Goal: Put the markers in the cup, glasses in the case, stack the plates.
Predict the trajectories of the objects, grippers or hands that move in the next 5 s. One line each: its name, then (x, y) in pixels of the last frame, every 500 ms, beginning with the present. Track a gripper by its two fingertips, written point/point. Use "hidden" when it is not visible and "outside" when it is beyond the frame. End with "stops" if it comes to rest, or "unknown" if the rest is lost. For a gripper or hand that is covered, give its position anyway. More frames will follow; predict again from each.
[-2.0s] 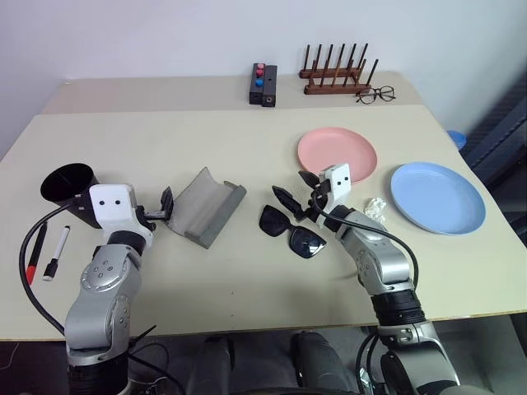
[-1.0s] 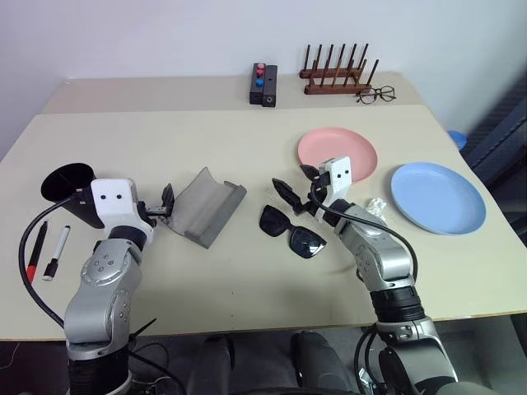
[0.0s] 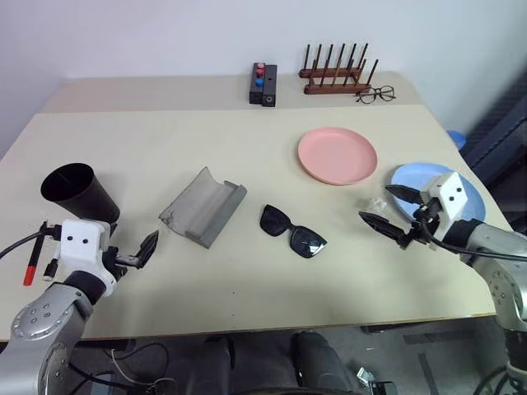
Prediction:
white marker with black cap: (56, 253) (56, 253) (56, 253) (56, 253) (56, 253) (56, 253) (56, 252) (85, 247) (116, 200) (77, 136) (40, 134)
left gripper: (158, 230)/(116, 224) (159, 239)/(119, 230) (160, 248)/(123, 236) (135, 240)/(93, 236) (87, 243)/(45, 240) (70, 239)/(29, 245) (77, 246)/(46, 247) (95, 246)/(87, 245) (122, 204)/(114, 202) (85, 141)/(75, 142) (47, 134)/(33, 136)
right gripper: (359, 212)/(385, 187) (376, 219)/(402, 193) (394, 225)/(420, 200) (331, 228)/(350, 195) (278, 229)/(299, 197) (275, 234)/(296, 203) (274, 229)/(295, 201) (270, 227)/(292, 197) (265, 234)/(281, 197) (257, 246)/(268, 202) (248, 243)/(260, 200)

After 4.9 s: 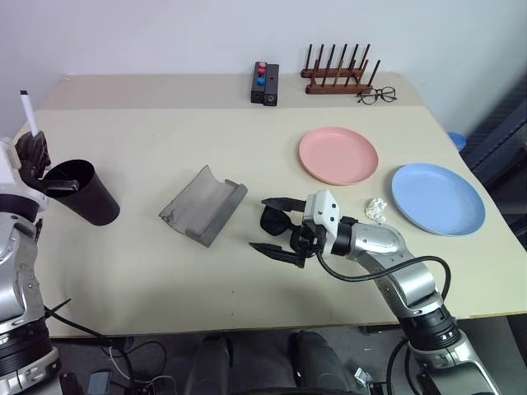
white marker with black cap: (33, 128) (66, 160) hidden hidden (89, 193) stops
black marker with red cap: hidden hidden hidden hidden (26, 252) hidden hidden hidden hidden (44, 150) hidden
left gripper: (42, 131)/(30, 132) (65, 149)/(43, 150) (75, 143)/(24, 144) (42, 202)/(11, 201) (30, 249)/(0, 251) outside outside outside outside (45, 140)/(36, 143) (121, 167)/(104, 165)
right gripper: (249, 244)/(261, 201) (243, 239)/(257, 197) (239, 232)/(254, 192) (241, 232)/(256, 192) (244, 232)/(258, 193) (241, 223)/(257, 182) (239, 213)/(256, 172) (236, 211)/(253, 171) (235, 211)/(253, 172) (234, 211)/(252, 172) (259, 213)/(278, 177)

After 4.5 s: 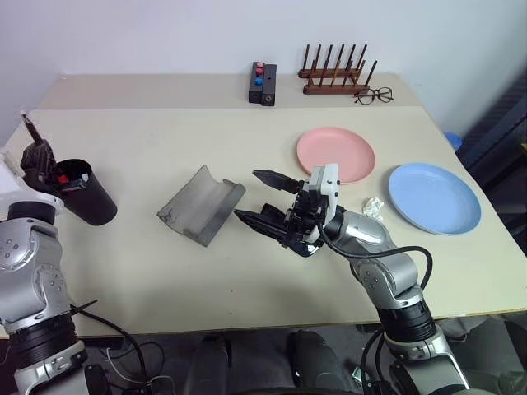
gray glasses case: (203, 208) (203, 208) (203, 208) (205, 207) (205, 192) (218, 208) (229, 228) (226, 230) stops
left gripper: (45, 140)/(36, 143) (121, 167)/(104, 165) (196, 194)/(171, 187) (241, 216)/(220, 210) (231, 208)/(221, 205) (223, 235)/(217, 226) (219, 261)/(215, 246) (210, 263)/(207, 240) (201, 266)/(198, 235) (198, 280)/(195, 246) (200, 284)/(195, 250)
right gripper: (234, 211)/(252, 172) (259, 213)/(278, 177) (284, 216)/(303, 181) (298, 219)/(317, 186) (297, 229)/(315, 194) (297, 240)/(312, 204) (295, 245)/(311, 210) (293, 245)/(307, 212) (291, 244)/(304, 214) (284, 238)/(295, 210) (289, 230)/(299, 200)

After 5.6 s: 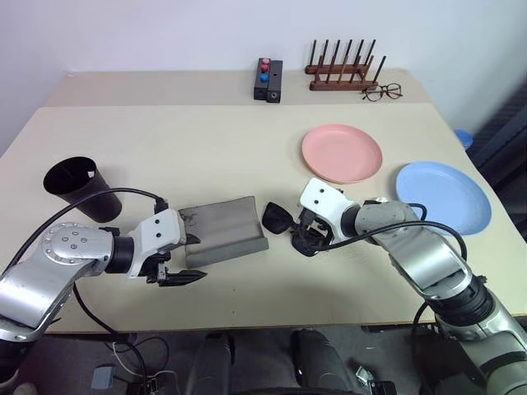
black sunglasses: (295, 230) (302, 226) (303, 224) (301, 222) (301, 221) (302, 220) (303, 216) (305, 214) (308, 212) stops
left gripper: (207, 274)/(201, 241) (208, 281)/(202, 248) (207, 285)/(200, 252) (207, 283)/(199, 251) (208, 281)/(200, 249) (215, 275)/(208, 242) (219, 270)/(210, 237) (207, 257)/(197, 225) (181, 238)/(163, 211) (189, 242)/(173, 214) (194, 244)/(177, 216)
right gripper: (291, 233)/(310, 209) (298, 230)/(312, 210) (300, 230)/(312, 212) (300, 230)/(311, 213) (298, 229)/(309, 213) (297, 226)/(307, 211) (298, 224)/(311, 206) (297, 223)/(311, 203) (291, 221)/(302, 195) (302, 211)/(304, 177) (302, 214)/(302, 183)

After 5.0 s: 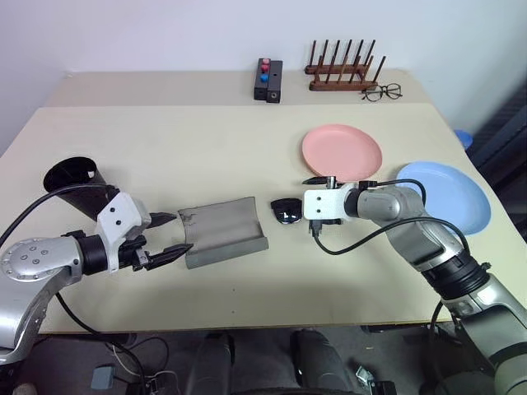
gray glasses case: (223, 232) (223, 232) (223, 232) (223, 232) (217, 233) (217, 233) (217, 233) (217, 233) (217, 233) (212, 234) (212, 234)
black sunglasses: (306, 209) (293, 195) (296, 196) (295, 196) (290, 197) (288, 196) (287, 195) (288, 194) (290, 193) (294, 192) (295, 193)
left gripper: (194, 244)/(177, 216) (194, 245)/(177, 218) (194, 245)/(177, 217) (194, 243)/(178, 214) (194, 244)/(177, 216) (194, 245)/(178, 217) (194, 248)/(178, 219) (194, 252)/(178, 223) stops
right gripper: (302, 214)/(302, 183) (307, 224)/(310, 196) (299, 211)/(305, 185) (297, 196)/(296, 170) (296, 202)/(292, 179) (293, 203)/(289, 184) (289, 205)/(283, 182) (287, 198)/(279, 177) (290, 202)/(282, 184) (298, 201)/(291, 184) (299, 203)/(287, 179)

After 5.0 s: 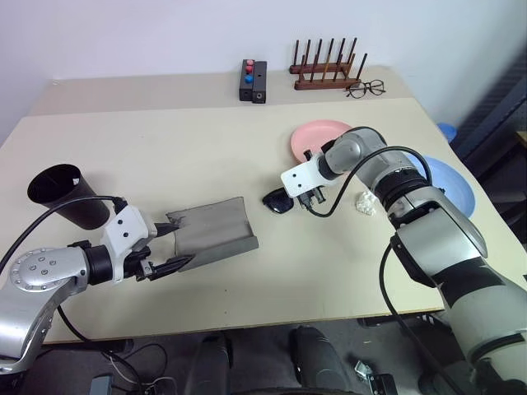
gray glasses case: (212, 234) (212, 234) (212, 234) (212, 234) (212, 234) (217, 233) (229, 232) stops
black sunglasses: (295, 193) (295, 193) (286, 195) (250, 208) (213, 221) (215, 223) (235, 227) stops
left gripper: (195, 255)/(179, 226) (197, 251)/(180, 222) (180, 247)/(162, 222) (157, 250)/(135, 227) (145, 251)/(122, 228) (150, 249)/(127, 226) (159, 249)/(137, 224) (163, 250)/(142, 226) (166, 243)/(146, 220) (190, 221)/(174, 205) (218, 197)/(207, 189)
right gripper: (299, 203)/(287, 179) (300, 203)/(287, 179) (294, 200)/(285, 181) (258, 213)/(253, 194) (220, 227)/(216, 208) (220, 230)/(217, 210) (237, 235)/(234, 214) (234, 232)/(233, 207) (249, 225)/(244, 196) (261, 221)/(258, 191) (274, 227)/(275, 196)

